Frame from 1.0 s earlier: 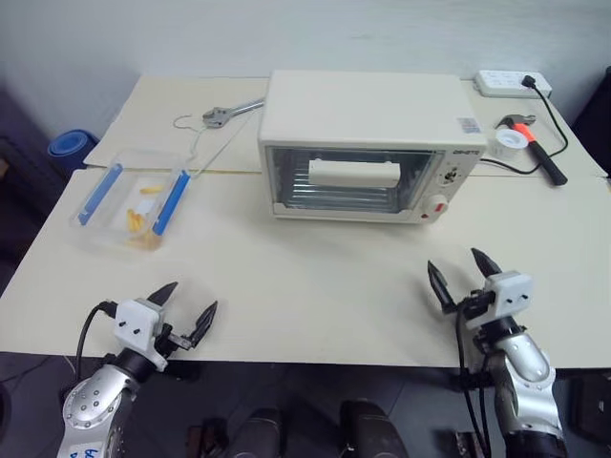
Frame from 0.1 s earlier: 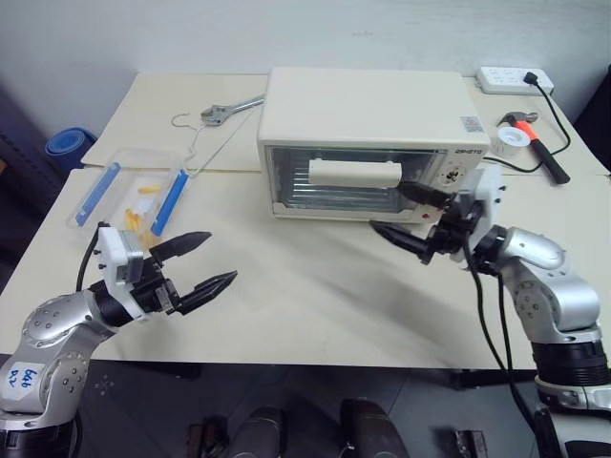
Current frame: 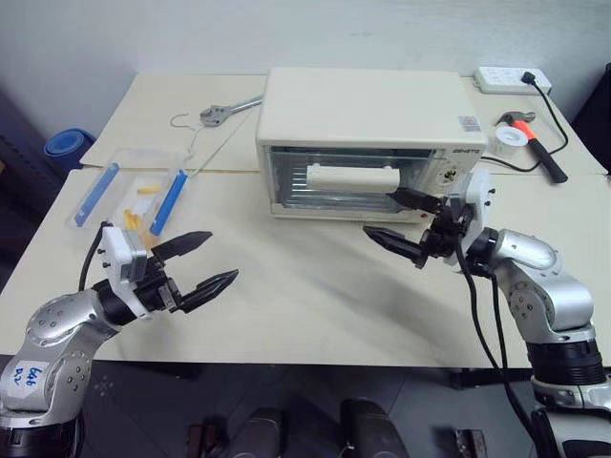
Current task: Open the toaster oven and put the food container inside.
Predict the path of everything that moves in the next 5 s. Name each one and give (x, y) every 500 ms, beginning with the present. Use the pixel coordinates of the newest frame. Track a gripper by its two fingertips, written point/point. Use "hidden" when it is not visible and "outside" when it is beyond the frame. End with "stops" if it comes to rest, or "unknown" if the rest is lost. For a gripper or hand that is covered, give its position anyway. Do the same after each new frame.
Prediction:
glass toaster oven door with white handle: (350, 184) (348, 227) (349, 243) (341, 252) stops
clear food container with blue clips: (130, 201) (130, 201) (130, 201) (130, 201) (129, 201) (128, 199) (127, 197) (124, 200) (169, 216) (279, 239) (315, 243)
left gripper: (213, 233)/(239, 270) (206, 192)/(226, 209) (286, 214)/(289, 218) (210, 235)/(222, 241) (102, 256)/(127, 258) (109, 240)/(126, 245) (116, 224)/(125, 231) (95, 222)/(101, 229) (121, 222)/(125, 228) (221, 225)/(224, 229) (255, 226)/(258, 230)
right gripper: (363, 227)/(387, 193) (362, 294)/(387, 252) (375, 318)/(392, 273) (381, 268)/(407, 220) (362, 253)/(389, 203) (349, 260)/(372, 209) (336, 268)/(355, 215) (336, 267)/(355, 215) (360, 271)/(382, 224) (386, 285)/(412, 242) (388, 286)/(417, 245)

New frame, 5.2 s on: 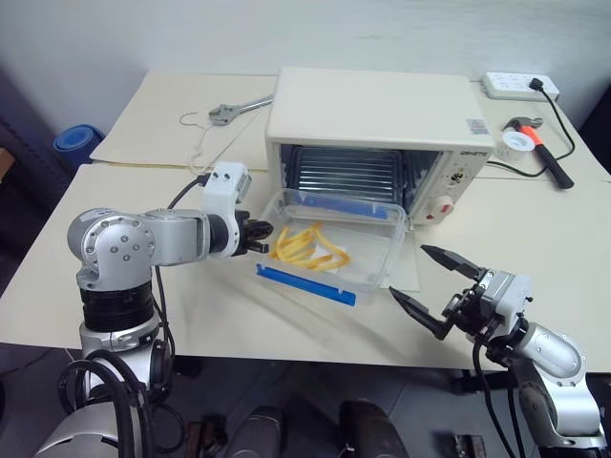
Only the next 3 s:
clear food container with blue clips: (332, 244) (345, 240) (344, 242) (347, 237) (343, 205) (340, 178) (338, 174)
left gripper: (271, 226)/(274, 230) (289, 214)/(291, 218) (282, 217)/(285, 226) (260, 274)/(264, 291) (306, 241)/(308, 245) (297, 223)/(299, 228) (259, 256)/(260, 294)
right gripper: (389, 286)/(420, 246) (396, 281)/(431, 240) (401, 298)/(429, 264) (383, 324)/(387, 310) (375, 247)/(378, 244) (379, 220)/(382, 216) (410, 253)/(413, 249)

